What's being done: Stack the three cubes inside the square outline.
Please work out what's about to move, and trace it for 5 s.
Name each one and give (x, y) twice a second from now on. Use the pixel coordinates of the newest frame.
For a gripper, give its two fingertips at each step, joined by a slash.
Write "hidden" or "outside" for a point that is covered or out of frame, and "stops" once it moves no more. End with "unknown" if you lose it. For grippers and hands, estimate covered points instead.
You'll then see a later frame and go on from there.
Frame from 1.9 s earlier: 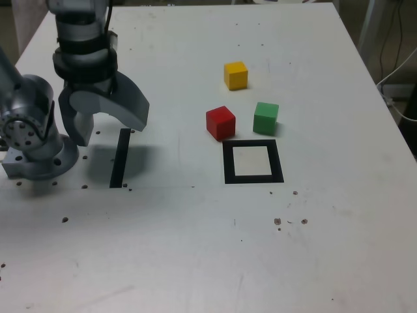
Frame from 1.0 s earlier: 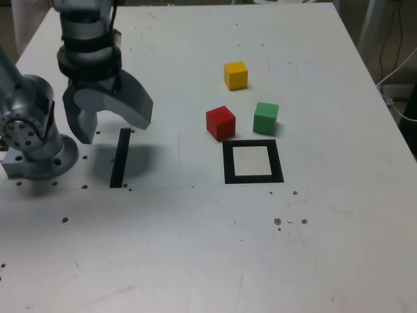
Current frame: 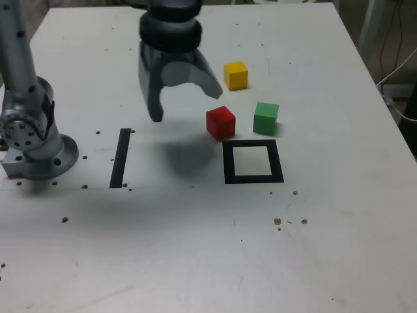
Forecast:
red cube: (221, 123) (221, 123) (221, 123) (221, 123) (218, 124) (218, 126) (232, 132) (245, 146) (250, 148) (252, 151) (253, 153)
gripper: (211, 111)/(158, 113) (230, 119)/(183, 121) (237, 127)/(194, 128) (220, 130)/(201, 130) (217, 130)/(204, 130) (217, 130)/(203, 129) (231, 136)/(216, 135) (250, 156)/(234, 154) (253, 155)/(237, 152) (256, 157)/(240, 154) (289, 164)/(237, 154)

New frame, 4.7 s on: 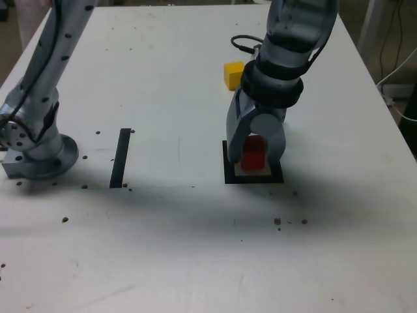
yellow cube: (236, 76) (236, 76) (236, 76) (236, 76) (236, 76) (236, 76) (236, 76) (234, 76) (231, 74) (232, 71) (235, 94)
gripper: (259, 160)/(240, 157) (289, 164)/(236, 154) (285, 142)/(231, 134) (267, 107)/(216, 101) (256, 83)/(210, 79) (258, 81)/(215, 76) (246, 88)/(221, 83) (233, 88)/(221, 85) (233, 86)/(220, 83) (235, 83)/(220, 80) (241, 111)/(224, 108)

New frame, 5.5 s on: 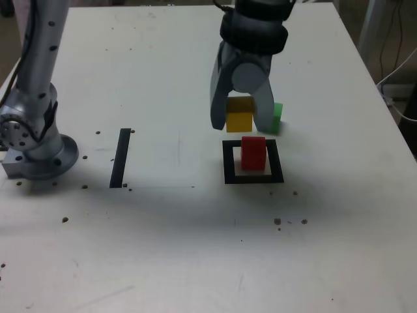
yellow cube: (240, 114) (250, 126) (254, 131) (256, 132) (259, 136) stops
green cube: (270, 118) hidden hidden hidden (270, 118) (270, 118) (270, 118) (268, 118) (266, 117) (264, 116) (260, 95)
gripper: (244, 130)/(227, 126) (255, 143)/(238, 140) (257, 146)/(240, 142) (272, 149)/(242, 143) (293, 151)/(240, 140) (287, 113)/(232, 104) (292, 112)/(242, 99) (293, 128)/(252, 114) (267, 125)/(254, 120) (267, 125)/(254, 120) (263, 106)/(250, 101)

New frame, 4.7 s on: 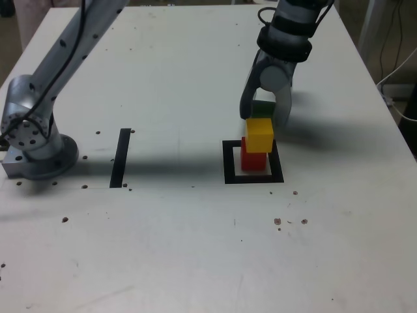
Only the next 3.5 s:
green cube: (263, 116) (258, 76) (269, 92) (263, 107) (261, 112) (259, 115) stops
gripper: (267, 125)/(254, 120) (264, 86)/(249, 83) (276, 101)/(259, 98) (269, 116)/(252, 112) (278, 124)/(248, 117) (301, 129)/(241, 114) (242, 91)/(181, 81) (200, 110)/(140, 108)

